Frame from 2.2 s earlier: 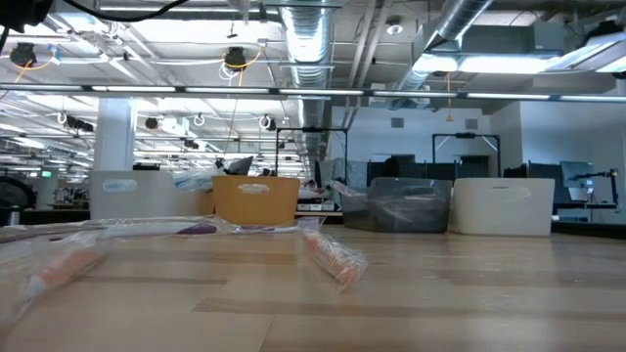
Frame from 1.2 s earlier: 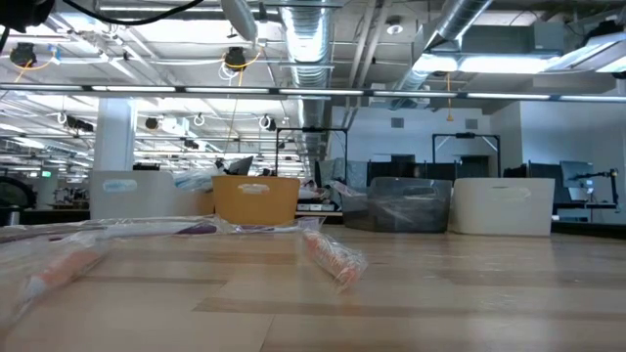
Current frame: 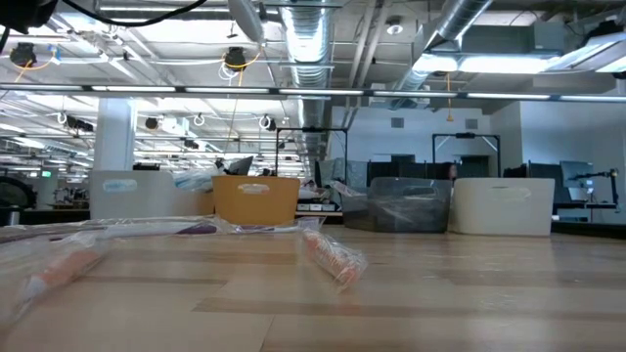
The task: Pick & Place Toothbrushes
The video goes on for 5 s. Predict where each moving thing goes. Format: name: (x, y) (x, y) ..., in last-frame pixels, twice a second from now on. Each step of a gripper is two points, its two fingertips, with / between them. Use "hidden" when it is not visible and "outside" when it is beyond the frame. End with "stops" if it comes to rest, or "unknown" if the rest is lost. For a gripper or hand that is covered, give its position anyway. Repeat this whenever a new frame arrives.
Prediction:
wrapped green toothbrush: (242, 11) (270, 19) (299, 27) (335, 32) (399, 23) (469, 20) (513, 71) (500, 112) (497, 136) (495, 161) (496, 184)
robot's left gripper: outside outside outside outside outside outside outside (233, 8)/outside (232, 15)/(218, 7) stops
robot's right gripper: outside outside outside (313, 65)/(314, 66) (393, 48)/(394, 49) (463, 39)/(464, 40) (502, 91)/(503, 91) (496, 135)/(497, 134) (499, 176)/(500, 176) (489, 187)/(493, 185) (487, 186)/(491, 184)

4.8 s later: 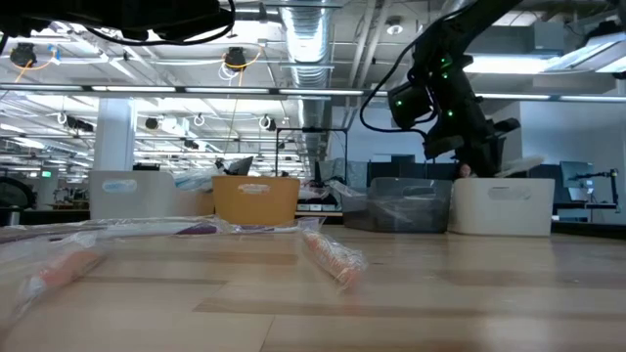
wrapped green toothbrush: (493, 176) (501, 188) (506, 187) stops
robot's left gripper: (232, 17)/(218, 9) (232, 17)/(218, 9) (231, 17)/(218, 9) (231, 22)/(217, 16) (205, 32)/(165, 22) (212, 30)/(181, 20) outside outside outside stops
robot's right gripper: (491, 186)/(493, 185) (479, 189)/(492, 182) (495, 170)/(511, 156) (490, 100)/(512, 101) (482, 43)/(486, 72) (375, 42)/(378, 63) (269, 126)/(285, 132) (249, 190)/(260, 185) (229, 215)/(240, 205) (256, 229)/(265, 221) (269, 249)/(280, 246)

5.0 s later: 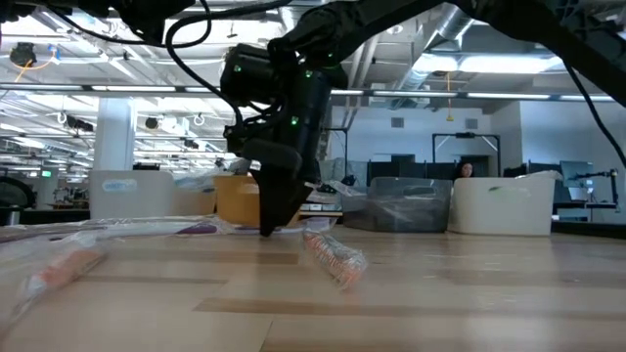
wrapped purple toothbrush: (276, 228) (285, 229) (289, 229) (289, 229) (288, 229) (288, 229) (286, 229) (286, 229) (299, 227) (320, 219) (357, 165)
robot's right gripper: (269, 249)/(280, 246) (285, 250)/(294, 248) (299, 254)/(307, 249) (294, 254)/(306, 249) (297, 253)/(305, 249) (297, 251)/(302, 249) (297, 250)/(298, 250) (298, 250)/(298, 250) (303, 242)/(303, 242) (346, 221)/(346, 221) (363, 183)/(363, 183)

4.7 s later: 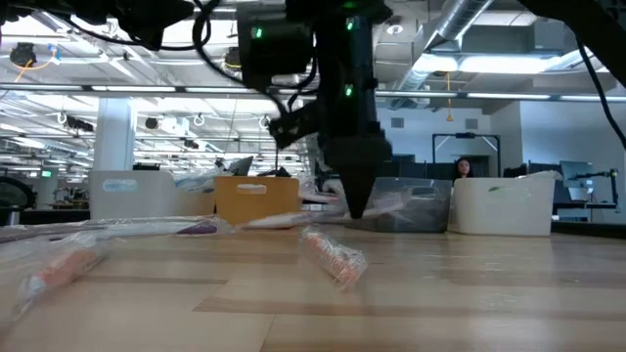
wrapped purple toothbrush: (331, 214) (375, 132) (419, 94) (462, 87) (458, 106) (443, 132) (435, 113) (427, 118) (415, 106) (412, 95) (410, 87)
robot's left gripper: (191, 9)/outside (191, 10)/outside (190, 9)/outside (190, 9)/outside (190, 9)/outside (190, 13)/outside (188, 19)/outside stops
robot's right gripper: (353, 214)/(353, 214) (380, 143)/(380, 143) (415, 40)/(415, 40) (479, 82)/(479, 82) (461, 120)/(461, 120) (451, 141)/(451, 141) (447, 128)/(447, 128) (429, 130)/(429, 130) (421, 122)/(421, 122) (416, 103)/(416, 103) (417, 103)/(417, 103)

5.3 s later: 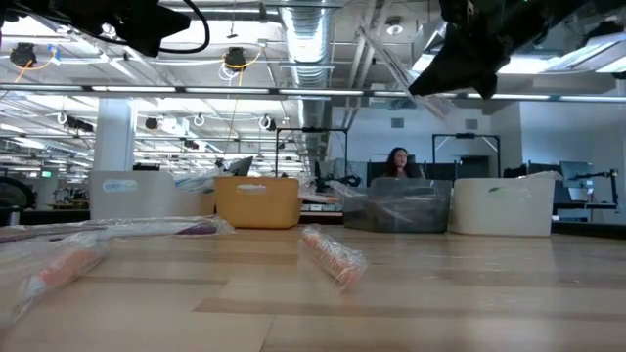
wrapped purple toothbrush: (407, 83) (423, 110) (418, 140) (408, 178) (403, 196) stops
wrapped orange toothbrush: (333, 256) (333, 256) (333, 256) (333, 256) (333, 256) (333, 256) (333, 256) (333, 256) (352, 258) (401, 251) (425, 242)
robot's right gripper: (411, 92)/(411, 92) (426, 102)/(426, 102) (411, 135)/(411, 135) (411, 181)/(411, 181) (410, 199)/(414, 198) (402, 173)/(414, 172) (376, 131)/(386, 136) (311, 109)/(333, 125) (299, 229)/(326, 235) (314, 243)/(328, 244) (331, 243)/(333, 243)

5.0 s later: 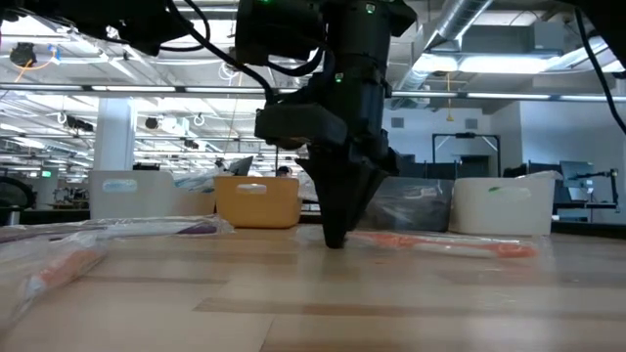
wrapped orange toothbrush: (425, 242) (458, 200) (419, 59) (372, 44) (326, 29) (291, 17) (291, 17) (291, 23) (270, 54) (250, 56) (261, 130)
robot's left gripper: (191, 28)/(166, 10) (191, 27)/(166, 10) outside (253, 11)/outside outside outside outside outside (277, 32)/(277, 32) (255, 59)/(255, 59) (264, 131)/(265, 130)
robot's right gripper: (331, 243)/(333, 243) (378, 198)/(379, 198) (352, 17)/(352, 17) outside outside outside outside outside outside outside outside

